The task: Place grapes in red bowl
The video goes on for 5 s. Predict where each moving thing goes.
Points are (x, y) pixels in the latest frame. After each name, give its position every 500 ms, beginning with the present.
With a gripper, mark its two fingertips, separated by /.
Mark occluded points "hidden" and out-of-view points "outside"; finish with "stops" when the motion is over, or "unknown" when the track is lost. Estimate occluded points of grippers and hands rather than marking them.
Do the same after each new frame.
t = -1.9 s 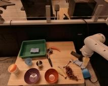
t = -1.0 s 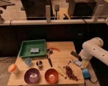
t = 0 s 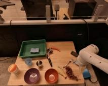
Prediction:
robot's right gripper: (80, 72)/(75, 59) (78, 75)/(72, 62) (77, 77)/(72, 64) (77, 78)/(71, 65) (76, 79)/(71, 66) (76, 79)/(71, 66) (75, 80)/(70, 67) (74, 80)/(69, 67) (73, 80)/(69, 67) (73, 81)/(69, 68) (73, 82)/(68, 69)

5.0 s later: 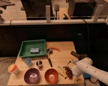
bunch of purple grapes: (71, 74) (70, 74) (70, 74) (70, 74) (70, 75) (69, 75) (69, 76) (68, 75) (68, 74) (67, 72) (66, 72)
robot's right gripper: (73, 82)/(68, 69) (72, 82)/(68, 70) (72, 82)/(68, 70) (72, 80)/(69, 72) (71, 79)/(69, 73) (71, 78)/(70, 74) (71, 76)/(70, 75) (71, 76)/(71, 75) (70, 74)/(70, 73) (68, 72)/(68, 71) (67, 70)/(67, 69)

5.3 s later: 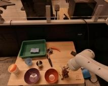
bunch of purple grapes: (65, 72) (65, 72) (62, 74) (60, 75) (59, 76) (59, 76) stops
robot's right gripper: (66, 69)/(66, 68) (64, 69)/(64, 68) (61, 70)/(61, 69) (59, 71)/(58, 70) (57, 73)/(56, 72) (56, 74)/(55, 72) (56, 74)/(55, 73) (55, 74)/(55, 73) (55, 74)/(54, 73) stops

